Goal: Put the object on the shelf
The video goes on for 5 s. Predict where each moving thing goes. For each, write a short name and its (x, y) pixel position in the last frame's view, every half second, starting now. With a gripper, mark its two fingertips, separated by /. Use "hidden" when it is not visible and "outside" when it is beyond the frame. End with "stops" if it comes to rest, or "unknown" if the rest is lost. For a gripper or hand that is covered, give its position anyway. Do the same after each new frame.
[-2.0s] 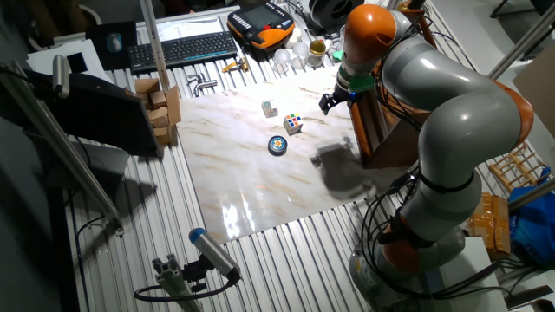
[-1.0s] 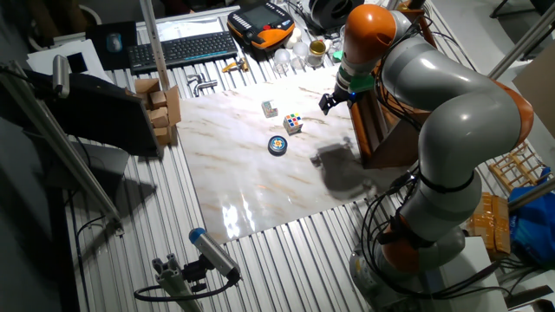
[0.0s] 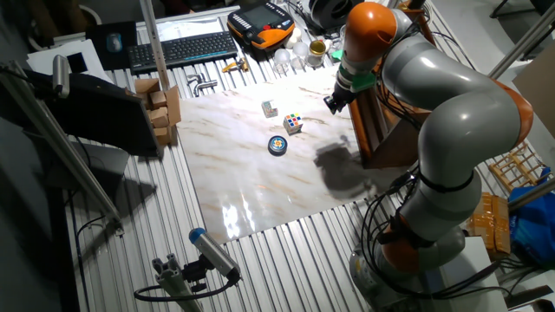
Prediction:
gripper: (330, 113)/(338, 110) (333, 111)/(333, 111) (333, 112)/(333, 112) (329, 117)/(329, 117) (323, 125)/(323, 125) (320, 127)/(320, 127) (315, 131)/(315, 131) (310, 137)/(310, 137) (309, 141)/(309, 141) stops

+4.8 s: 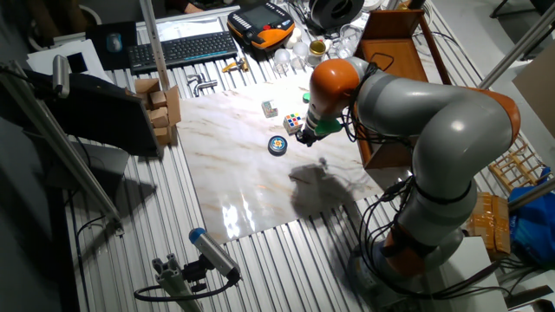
gripper: (308, 144)/(308, 144) (308, 144)/(308, 144) (308, 144)/(308, 144) (307, 144)/(307, 144) (300, 146)/(300, 146) (292, 146)/(292, 146) (288, 144)/(288, 144) (284, 142)/(284, 142) (282, 141)/(282, 141) stops

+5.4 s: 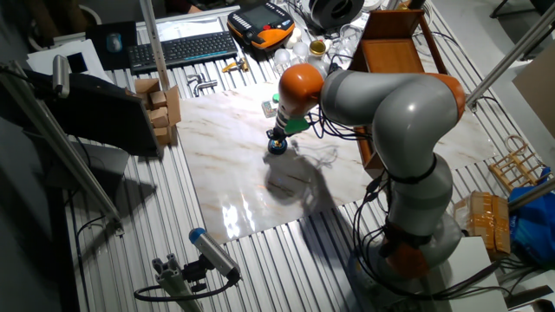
gripper: (279, 141)/(279, 141) (279, 140)/(279, 140) (279, 140)/(279, 140) (276, 141)/(281, 140) (272, 143)/(284, 140) (267, 145)/(287, 140) stops

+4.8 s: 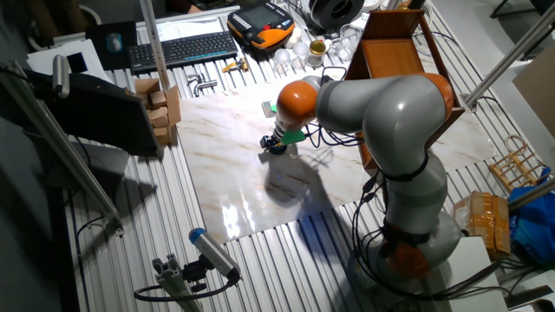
round blue and black yo-yo: (277, 146) (277, 146) (277, 146) (278, 145) (278, 143) (280, 140) (283, 135) (285, 130) stops
gripper: (267, 147)/(287, 142) (266, 147)/(286, 143) (266, 147)/(287, 142) (268, 147)/(285, 143) (269, 146)/(285, 141) (271, 143)/(288, 139) (274, 139)/(291, 135) (277, 132)/(294, 128) stops

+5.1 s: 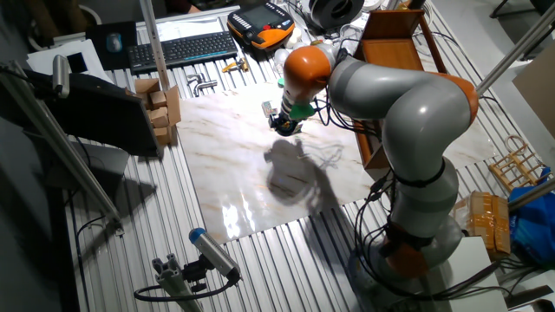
round blue and black yo-yo: (285, 127) (285, 127) (286, 126) (291, 117) (298, 107) (306, 99) (307, 97) (307, 96) (310, 93) (319, 83) (332, 71)
gripper: (276, 128)/(293, 125) (276, 129)/(293, 124) (276, 129)/(293, 124) (281, 119)/(299, 115) (288, 109)/(306, 106) (296, 102)/(314, 98) (297, 99)/(315, 96) (297, 99)/(315, 96) (298, 99)/(316, 94) (310, 88)/(327, 82) (323, 74)/(341, 70)

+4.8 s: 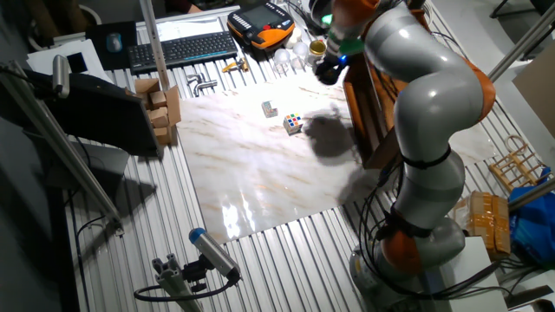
round blue and black yo-yo: (328, 75) (340, 66) (348, 61) (352, 59) (353, 59) (354, 59) (355, 59) (360, 57) (369, 54) (377, 53) (378, 52)
gripper: (317, 80)/(335, 75) (331, 69)/(348, 65) (339, 66)/(356, 61) (343, 64)/(360, 59) (344, 64)/(362, 59) (344, 63)/(362, 60) (344, 64)/(362, 59) (348, 62)/(366, 57) (358, 59)/(376, 54) (365, 59)/(382, 54) (367, 56)/(384, 51)

